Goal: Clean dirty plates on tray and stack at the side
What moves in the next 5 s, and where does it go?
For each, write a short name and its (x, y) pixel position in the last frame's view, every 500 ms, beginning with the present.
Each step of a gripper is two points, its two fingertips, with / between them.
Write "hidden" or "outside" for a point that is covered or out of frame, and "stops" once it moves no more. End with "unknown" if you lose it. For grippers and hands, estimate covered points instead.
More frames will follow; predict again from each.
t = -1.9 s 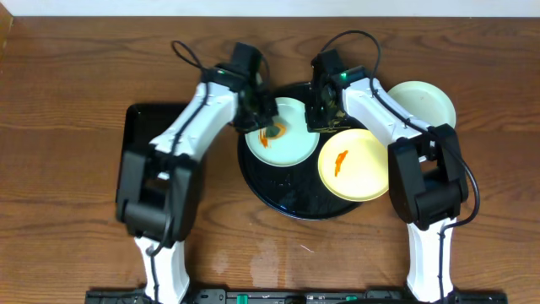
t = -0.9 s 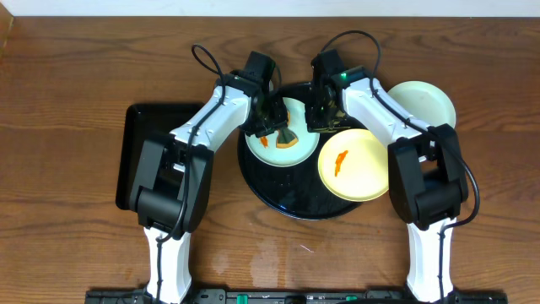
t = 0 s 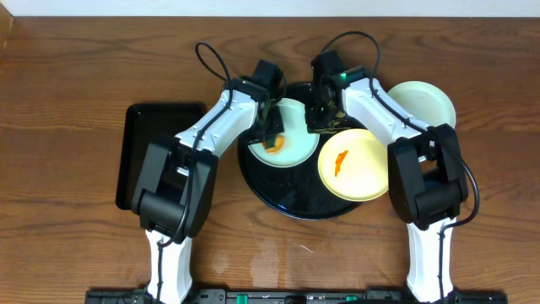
pale green plate: (283, 133) (278, 134) (279, 136) (281, 133) (284, 124) (288, 103) (292, 86) (311, 80) (370, 79) (427, 92) (418, 113)
orange and green sponge: (273, 139) (253, 122) (268, 128) (278, 132) hidden hidden (136, 145) (138, 147) stops
robot's left gripper: (266, 136)/(268, 136) (244, 115)/(246, 115) (274, 111)/(275, 111) (249, 138)/(251, 137) (205, 103)/(207, 102) (125, 134)/(127, 133) (126, 140)/(127, 138) stops
robot's right gripper: (317, 129)/(317, 129) (314, 131)/(314, 131) (314, 131)/(314, 131) (314, 131)/(314, 131) (316, 122)/(316, 122) (327, 78)/(327, 78) (302, 63)/(302, 63) (316, 59)/(316, 59) (439, 63)/(439, 63) (468, 103)/(470, 104) (430, 104)/(449, 115)

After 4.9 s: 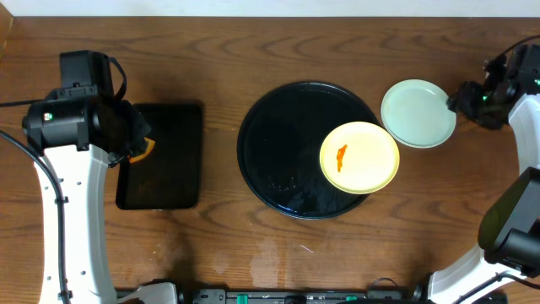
yellow plate: (359, 158) (361, 157) (366, 156) (368, 157) (369, 157) (369, 157) (350, 153) (322, 146) (306, 143) stops
orange and green sponge: (140, 147) (140, 147) (140, 147) (140, 147) (140, 147) (140, 147) (140, 147) (141, 147) (168, 133) (231, 113) (270, 132)
robot's left gripper: (129, 141)/(130, 139) (129, 141)/(130, 139) (129, 141)/(130, 139) (129, 141)/(130, 139) (129, 142)/(131, 140) (129, 142)/(131, 140) (129, 141)/(131, 140) (129, 141)/(131, 139) (163, 126)/(165, 125) (238, 112)/(240, 111) (295, 126)/(296, 125)
robot's right gripper: (444, 101)/(464, 112) (379, 134)/(403, 141) (378, 154)/(403, 157) (380, 153)/(412, 157) (396, 156)/(426, 163) (397, 165)/(411, 168) (387, 161)/(387, 161) (348, 145)/(348, 145) (339, 143)/(339, 143) (335, 139)/(335, 139) (335, 139)/(335, 139)

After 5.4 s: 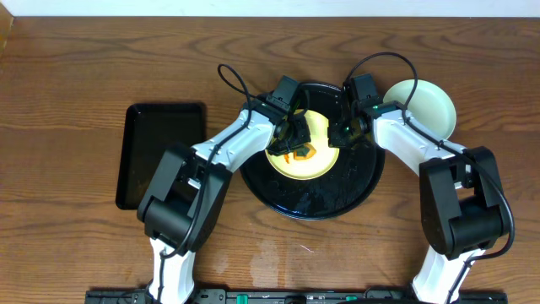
yellow plate: (302, 144) (302, 144) (302, 144) (301, 144) (301, 136) (302, 124) (315, 108) (333, 92) (359, 117) (364, 133) (360, 135)
orange and green sponge: (302, 147) (286, 141) (290, 140) (285, 147) (233, 146) (160, 141) (139, 146) (142, 150) stops
robot's left gripper: (299, 144)/(301, 144) (272, 146)/(274, 146) (290, 124)/(291, 123) (275, 151)/(276, 151) (245, 127)/(247, 127) (144, 127)/(145, 126) (131, 147)/(133, 146) stops
robot's right gripper: (335, 139)/(335, 139) (335, 139)/(335, 139) (335, 139)/(335, 139) (335, 139)/(335, 139) (334, 141)/(334, 141) (339, 113)/(339, 113) (340, 73)/(340, 73) (344, 55)/(344, 55) (376, 88)/(376, 88) (475, 100)/(475, 100) (408, 120)/(420, 126)

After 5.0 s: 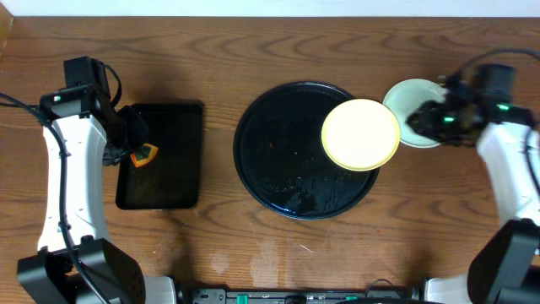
yellow plate: (360, 135) (360, 135) (360, 135) (356, 135) (367, 111) (409, 95) (422, 106) (419, 110) stops
orange and green sponge: (143, 151) (143, 151) (143, 151) (143, 151) (143, 151) (143, 151) (143, 151) (143, 149) (161, 147) (170, 148) (177, 150)
robot's left gripper: (134, 147)/(136, 146) (134, 147)/(136, 146) (134, 147)/(136, 146) (134, 147)/(136, 146) (134, 147)/(136, 146) (134, 147)/(136, 146) (134, 147)/(136, 146) (134, 147)/(136, 146) (153, 142)/(155, 141) (174, 150)/(177, 146) (165, 142)/(167, 140)
robot's right gripper: (408, 120)/(420, 126) (382, 139)/(406, 146) (387, 144)/(399, 148) (386, 147)/(386, 147) (393, 126)/(393, 126) (464, 112)/(464, 112) (454, 118)/(457, 121) (427, 96)/(455, 113) (343, 101)/(379, 102) (324, 112)/(361, 109) (324, 112)/(361, 109)

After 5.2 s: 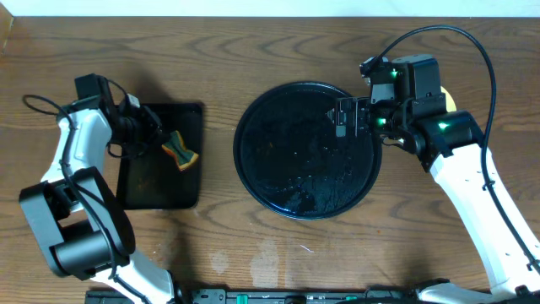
orange and green sponge: (180, 150) (179, 150) (179, 150) (175, 153) (166, 160) (164, 162) stops
black rectangular tray: (160, 156) (160, 156) (160, 156) (158, 157) (151, 161) stops
robot's left gripper: (168, 138)/(170, 136) (164, 155)/(165, 154) (154, 141)/(155, 140) (177, 147)/(178, 146) (155, 157)/(156, 157) (152, 148)/(153, 147) (156, 169)/(157, 168) (146, 164)/(147, 163) (151, 169)/(152, 168) (137, 151)/(139, 150) (148, 161)/(149, 160)

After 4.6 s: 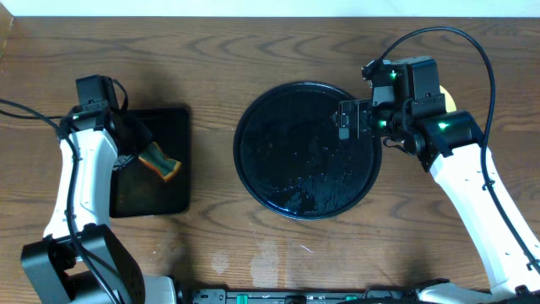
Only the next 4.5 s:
robot's left gripper: (135, 148)/(137, 147) (149, 164)/(151, 163) (135, 149)/(136, 148) (96, 155)/(121, 130) (96, 162)/(124, 134) stops
robot's right gripper: (329, 115)/(368, 111) (329, 115)/(368, 111) (329, 115)/(368, 110) (330, 114)/(369, 109) (342, 120)/(385, 115) (351, 142)/(394, 138) (357, 154)/(401, 149) (369, 153)/(417, 147) (369, 169)/(411, 161) (381, 176)/(421, 172)

